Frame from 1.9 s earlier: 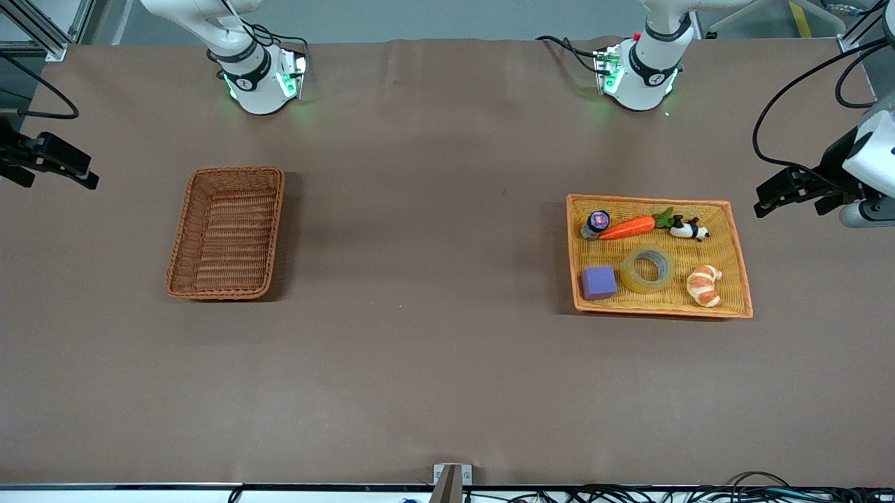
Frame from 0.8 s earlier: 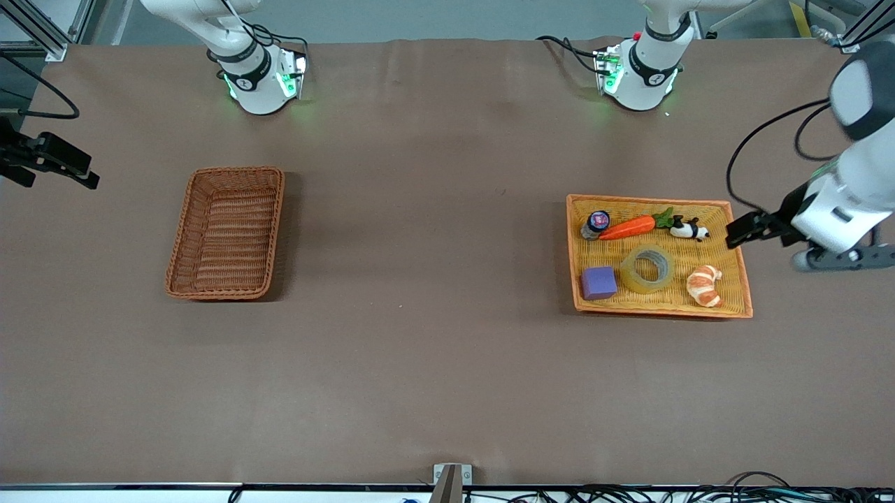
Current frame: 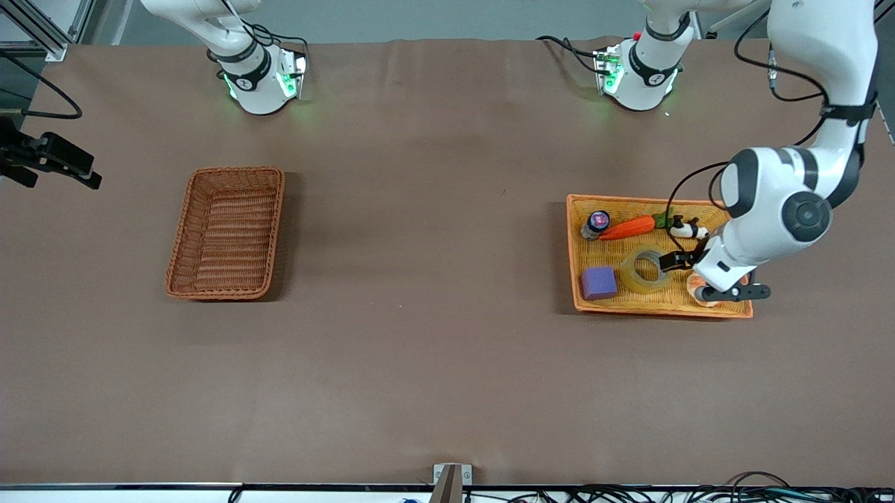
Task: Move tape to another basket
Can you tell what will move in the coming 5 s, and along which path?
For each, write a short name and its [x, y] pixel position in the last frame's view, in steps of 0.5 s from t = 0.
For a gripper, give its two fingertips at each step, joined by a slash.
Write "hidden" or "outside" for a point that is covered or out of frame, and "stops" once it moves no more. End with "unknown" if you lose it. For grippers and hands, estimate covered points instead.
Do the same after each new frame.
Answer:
yellow tape roll: [646, 270] [646, 270] [646, 270] [627, 265] [609, 260] [572, 256] [473, 257] [416, 263] [402, 277] stops
robot's left gripper: [665, 268]/[704, 267] [649, 271]/[684, 270] [654, 271]/[669, 270] [680, 272]/[689, 272] [704, 267]/[714, 267] [589, 255]/[599, 253] [479, 258]/[489, 257] [423, 265]/[432, 265] [409, 274]/[423, 275] [400, 271]/[431, 272] [483, 271]/[530, 266]
robot's right gripper: [37, 182]/[96, 183] [37, 182]/[96, 183] [37, 182]/[96, 184] [37, 182]/[96, 184] [37, 182]/[96, 184] [36, 182]/[95, 184] [35, 182]/[94, 184] [30, 182]/[88, 184] [30, 182]/[88, 185] [35, 183]/[92, 186] [148, 238]/[199, 233]

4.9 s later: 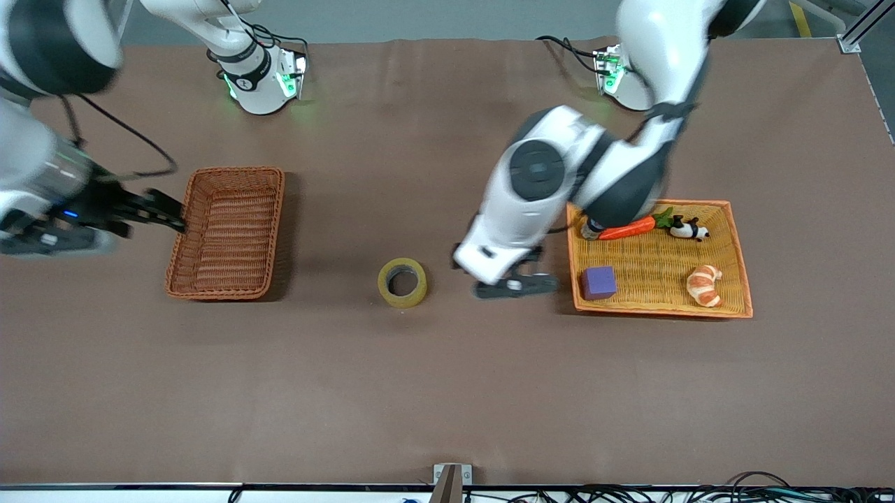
yellow tape roll: [403, 282] [403, 282] [403, 282] [403, 282] [401, 284] [397, 286] [359, 278] [271, 259] [208, 232] [226, 225] [230, 228]
robot's left gripper: [470, 269]/[515, 264] [606, 272]/[657, 264] [712, 244]/[768, 239] [740, 210]/[796, 204] [741, 198]/[797, 197] [736, 196]/[792, 196] [735, 196]/[791, 196] [743, 198]/[799, 197] stops
robot's right gripper: [131, 232]/[183, 228] [259, 265]/[303, 261] [344, 277]/[384, 275] [364, 279]/[401, 278] [364, 286]/[400, 285] [375, 289]/[389, 288] [349, 286]/[358, 286] [233, 257]/[243, 257] [179, 238]/[188, 237] [200, 230]/[208, 229] [206, 234]/[215, 232]

